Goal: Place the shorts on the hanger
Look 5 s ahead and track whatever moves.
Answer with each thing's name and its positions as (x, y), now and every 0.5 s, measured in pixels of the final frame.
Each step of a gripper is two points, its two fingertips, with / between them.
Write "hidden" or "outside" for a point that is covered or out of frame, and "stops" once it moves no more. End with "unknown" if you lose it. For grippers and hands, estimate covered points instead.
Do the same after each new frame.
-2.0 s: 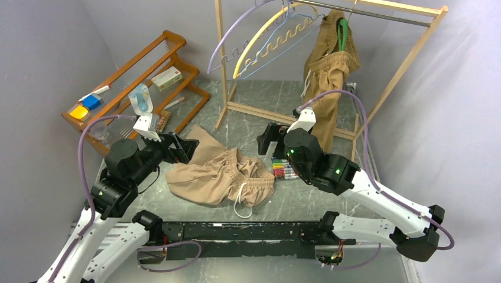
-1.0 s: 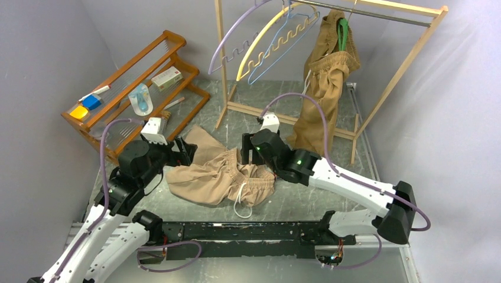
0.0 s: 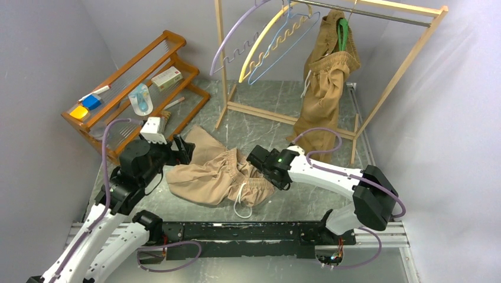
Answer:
tan drawstring shorts: (218, 174) (218, 174) (216, 171) (208, 167) (215, 173) (216, 175) (216, 175) (217, 176) (217, 170) (220, 144) (224, 153)
robot's left gripper: (172, 142)/(194, 144) (177, 150)/(198, 150) (187, 152)/(204, 149) (189, 143)/(205, 139) (203, 153)/(218, 152) (214, 147)/(228, 146) (228, 143)/(239, 143) (229, 150)/(239, 151) (225, 144)/(226, 144) (198, 106)/(199, 105) (197, 130)/(198, 130)
robot's right gripper: (265, 170)/(277, 181) (268, 175)/(274, 180) (262, 159)/(262, 159) (239, 150)/(239, 150) (259, 177)/(259, 177) (257, 177)/(257, 177) (256, 175)/(256, 175) (256, 175)/(256, 175) (260, 169)/(260, 169) (274, 123)/(274, 123) (270, 138)/(270, 138)

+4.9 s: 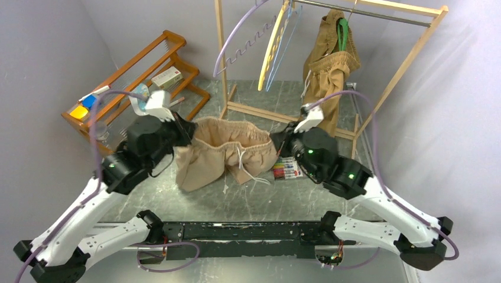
tan drawstring shorts: (224, 152) (229, 164) stops
light blue wire hanger: (284, 44) (285, 44) (283, 45) (284, 45) (285, 45) (287, 46) (289, 46) (290, 45) (296, 48) (302, 51) (298, 70)
robot's left gripper: (195, 124)/(196, 124) (204, 153)/(204, 153) (206, 150)/(207, 151) (208, 154)/(209, 154) (207, 153)/(208, 154) (207, 153)/(207, 153) (206, 153)/(207, 153) (206, 153)/(207, 153) (206, 153)/(207, 153) (206, 153)/(207, 153) (202, 150)/(203, 150)
robot's right gripper: (271, 134)/(271, 134) (261, 156)/(265, 156) (258, 121)/(270, 122) (275, 83)/(287, 86) (270, 69)/(282, 72) (271, 68)/(282, 71) (279, 69)/(288, 71) (286, 69)/(290, 69) (291, 65)/(292, 65) (298, 64)/(299, 64) (297, 95)/(297, 95)

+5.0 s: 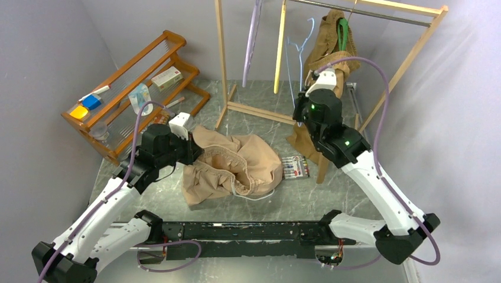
tan drawstring shorts: (230, 167) (230, 166) (230, 165) (229, 163) (229, 163) (226, 162) (225, 161) (222, 160) (219, 157) stops
light blue wire hanger: (297, 72) (295, 112) (268, 143) (255, 151) (252, 158) (247, 160) (242, 154) (238, 150) (232, 151) (230, 156) (229, 160)
robot's left gripper: (202, 150)/(202, 150) (204, 151)/(204, 151) (204, 146)/(204, 146) (202, 141)/(203, 141) (203, 142)/(203, 142) (205, 137)/(206, 137) (214, 138)/(214, 138) (204, 132)/(210, 135) (183, 132)/(191, 142) (185, 138)/(189, 150) (190, 138)/(192, 152)
robot's right gripper: (297, 100)/(297, 100) (303, 138)/(304, 138) (286, 166)/(286, 166) (284, 176)/(284, 176) (285, 182)/(285, 181) (279, 183)/(279, 182) (267, 173)/(267, 173) (264, 171)/(264, 170) (264, 172)/(264, 172) (264, 177)/(264, 176) (263, 181)/(263, 180)

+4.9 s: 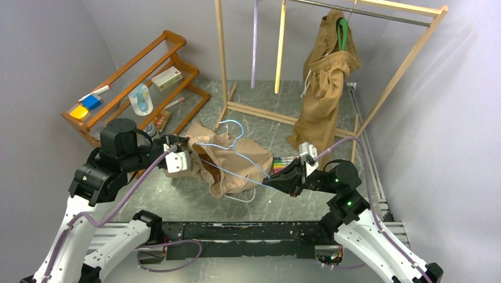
tan drawstring shorts: (218, 160) (218, 162) (215, 165) (214, 164) (214, 166) (210, 171) (204, 178) (202, 179) (201, 176) (200, 172) (200, 171)
light blue wire hanger: (229, 159) (227, 163) (224, 162) (220, 157) (220, 159) (220, 161) (219, 162) (218, 161) (217, 143) (209, 129) (205, 126)
robot's left gripper: (190, 138)/(192, 151) (187, 136)/(190, 158) (199, 153)/(199, 163) (192, 146)/(193, 170) (178, 140)/(183, 164) (180, 151)/(181, 160) (199, 158)/(198, 167) (203, 161)/(203, 163) (196, 148)/(197, 150) (189, 134)/(190, 136) (187, 139)/(188, 140)
robot's right gripper: (263, 181)/(263, 180) (264, 181)/(264, 181) (261, 177)/(261, 177) (259, 171)/(259, 170) (261, 174)/(261, 173) (263, 176)/(263, 175) (257, 174)/(257, 173) (254, 171)/(254, 168) (258, 147)/(265, 139) (263, 140)/(270, 140) (232, 162)/(242, 162)

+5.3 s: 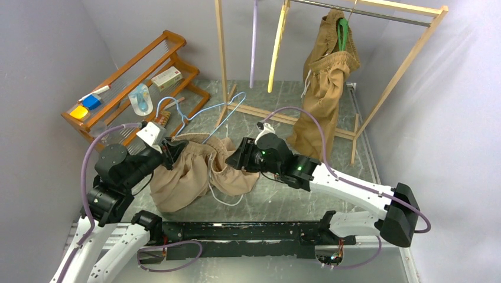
tan drawstring shorts: (200, 170) (200, 170) (204, 169) (207, 168) (208, 169) (209, 171) (209, 174) (210, 177) (213, 178) (215, 179) (217, 180)
light blue wire hanger: (202, 124) (202, 124) (210, 131) (218, 140) (220, 148) (221, 149) (222, 153) (223, 157) (225, 159) (227, 161) (228, 164)
robot's left gripper: (186, 139)/(187, 140) (187, 139)/(188, 140) (190, 141)/(191, 142) (194, 152)/(195, 154) (195, 158)/(196, 159) (198, 158)/(198, 160) (200, 159)/(201, 160) (206, 166)/(206, 168) (209, 166)/(210, 168) (212, 169)/(212, 171) (213, 169)/(213, 172)
robot's right gripper: (226, 160)/(236, 162) (227, 153)/(236, 156) (241, 157)/(241, 157) (271, 133)/(271, 133) (275, 128)/(275, 128) (262, 130)/(262, 130) (253, 137)/(253, 137) (259, 149)/(264, 146) (250, 142)/(255, 133) (222, 153)/(226, 141) (216, 150)/(216, 147)

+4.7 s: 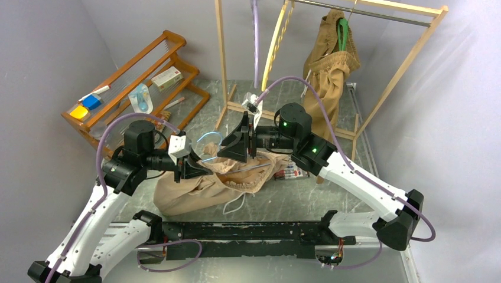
tan drawstring shorts: (216, 179) (218, 181) (220, 174) (222, 165) (224, 163) (225, 163) (228, 161) (231, 157) (232, 162) (230, 169) (228, 172)
light blue wire hanger: (227, 162) (229, 166) (233, 156) (238, 147) (240, 147) (242, 147) (247, 145) (251, 143) (251, 148) (243, 152) (235, 151)
robot's left gripper: (212, 170)/(212, 172) (212, 161)/(212, 176) (188, 143)/(197, 162) (197, 155)/(201, 170) (202, 149)/(207, 165) (208, 155)/(208, 156) (198, 143)/(198, 143) (199, 133)/(199, 133) (196, 121)/(204, 133) (213, 124)/(216, 142) (219, 128)/(220, 136)
robot's right gripper: (217, 153)/(220, 143) (215, 149)/(215, 148) (227, 133)/(228, 133) (234, 125)/(234, 125) (237, 126)/(237, 126) (237, 125)/(237, 125) (244, 130)/(245, 129) (253, 125)/(253, 125) (254, 130)/(254, 130) (240, 135)/(240, 135) (232, 133)/(232, 133)

